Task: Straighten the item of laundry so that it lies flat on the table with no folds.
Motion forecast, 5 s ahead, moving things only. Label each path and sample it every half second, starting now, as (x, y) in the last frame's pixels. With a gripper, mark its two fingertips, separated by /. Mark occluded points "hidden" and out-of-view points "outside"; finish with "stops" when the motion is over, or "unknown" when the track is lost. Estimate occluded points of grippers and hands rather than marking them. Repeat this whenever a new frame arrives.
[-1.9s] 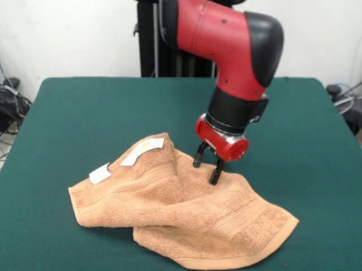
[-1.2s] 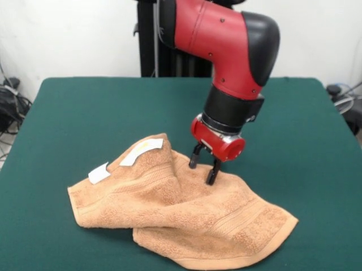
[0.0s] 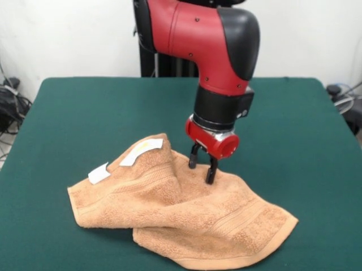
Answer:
gripper: (207, 182)/(194, 171) (209, 180)/(195, 171) (212, 177)/(197, 169) (227, 168)/(212, 160) (187, 162)/(177, 151) (155, 155)/(147, 141) (139, 156)/(130, 141) (133, 146)/(124, 129) (141, 138)/(130, 122) (152, 144)/(139, 128) (163, 162)/(148, 144)

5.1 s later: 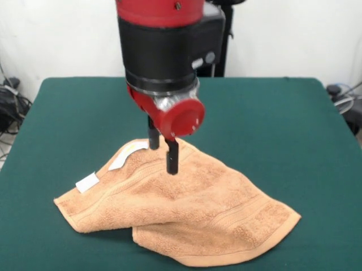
gripper: (167, 167)/(153, 149) (176, 210)/(162, 192) (178, 239)/(165, 220) (178, 245)/(166, 227) (176, 251)/(165, 232) (177, 251)/(167, 232) (178, 252)/(168, 234) (180, 252)/(168, 234) (180, 250)/(168, 233) (180, 249)/(168, 232) (180, 247)/(168, 231)

